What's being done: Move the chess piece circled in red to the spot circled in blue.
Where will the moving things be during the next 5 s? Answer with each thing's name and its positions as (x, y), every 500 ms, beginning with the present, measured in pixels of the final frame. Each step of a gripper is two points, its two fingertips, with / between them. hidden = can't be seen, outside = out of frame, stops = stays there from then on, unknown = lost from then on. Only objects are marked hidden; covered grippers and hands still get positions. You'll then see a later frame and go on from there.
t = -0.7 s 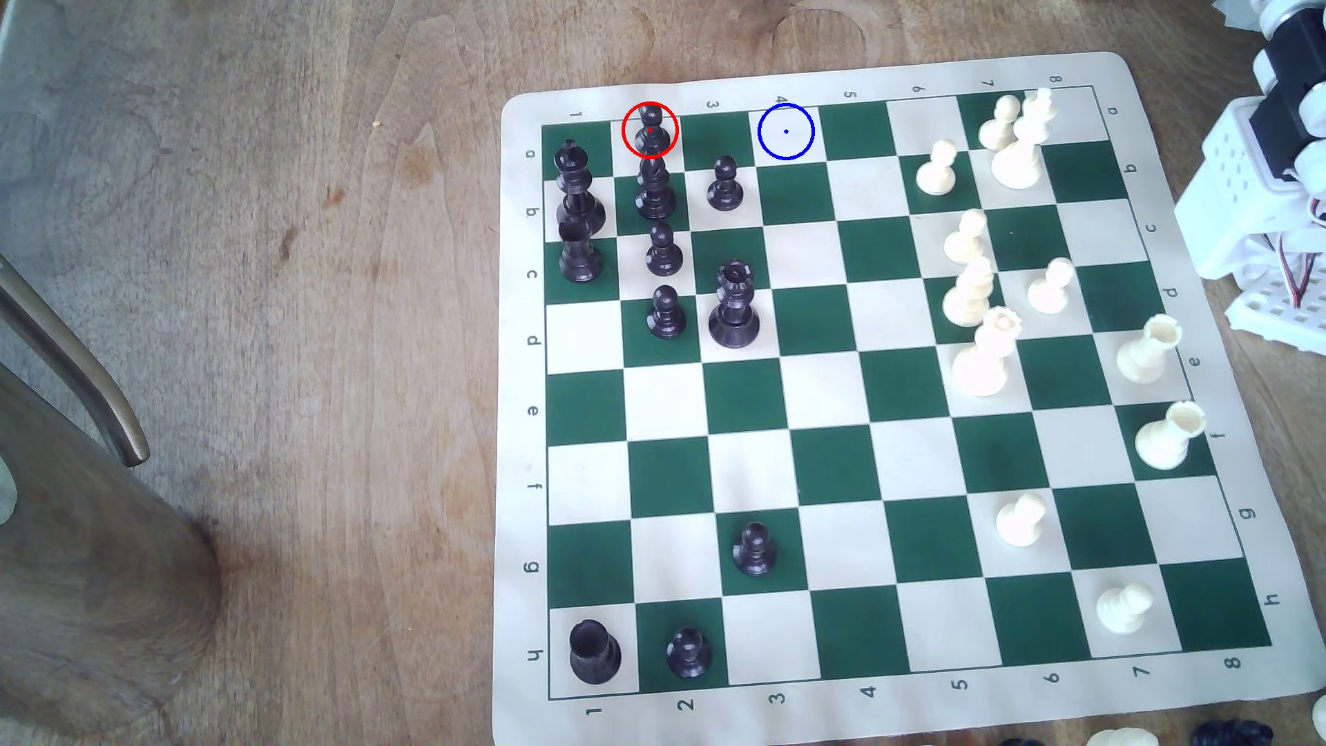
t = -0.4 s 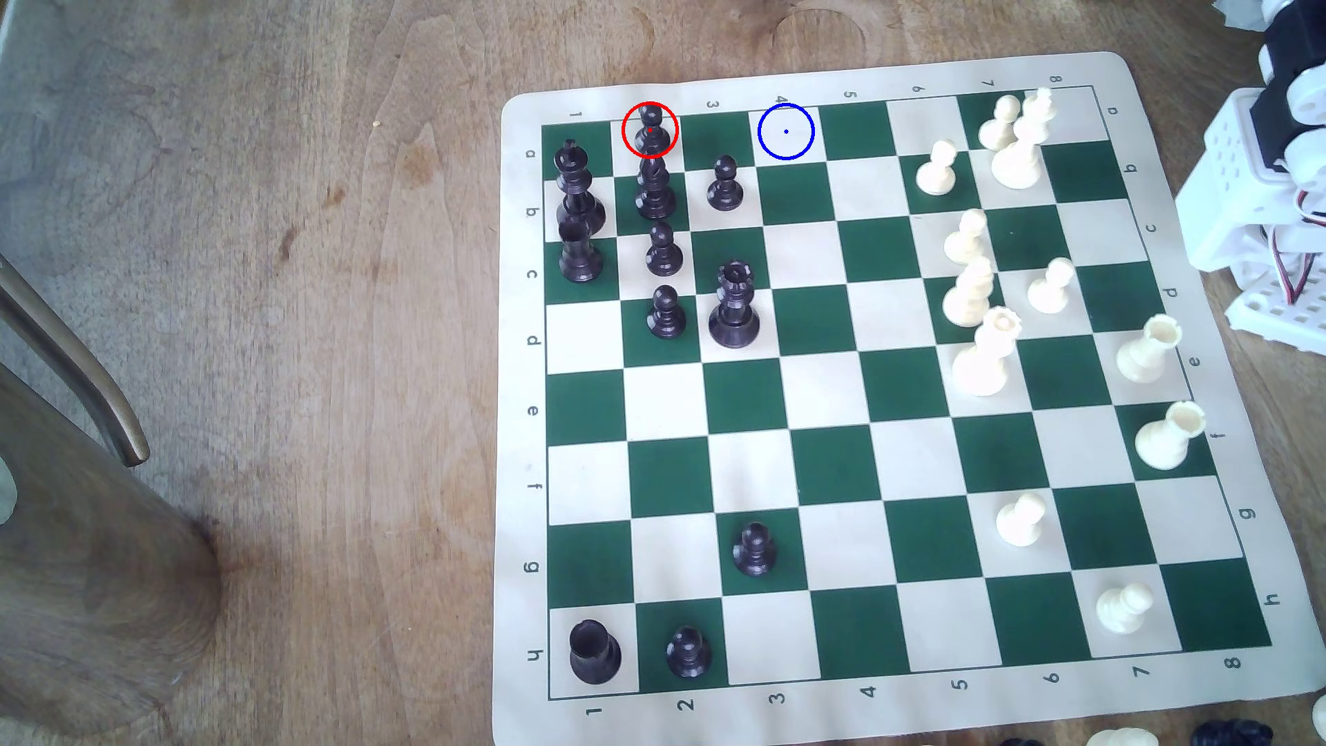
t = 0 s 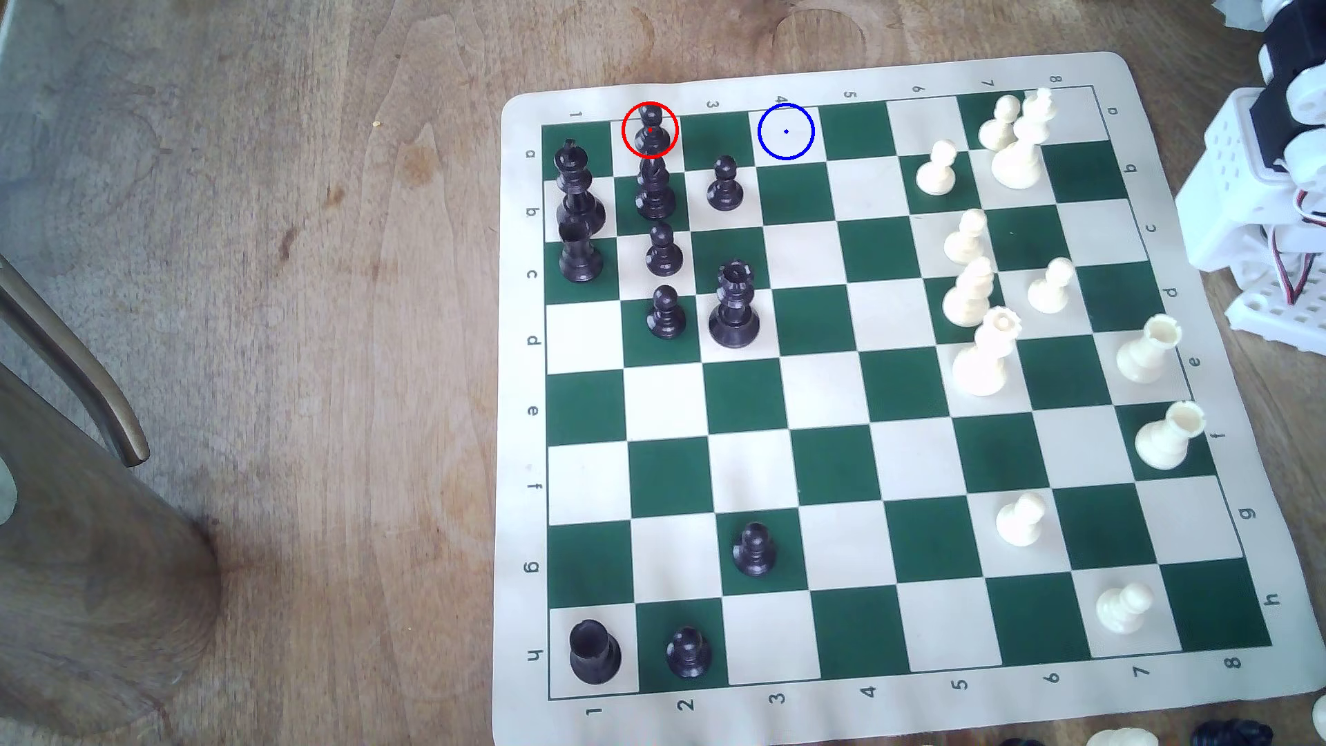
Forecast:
black pawn: (651, 128) (651, 128) (651, 128) (651, 128) (651, 128) (651, 128) (651, 128) (651, 128) (655, 127) (660, 125) (689, 117)
gripper: outside outside outside outside (684, 82)/(698, 60) (652, 114)/(666, 91) (643, 118)/(659, 96) (626, 135)/(641, 113) (626, 143)/(638, 125) (624, 140)/(629, 133) (666, 98)/(671, 90)

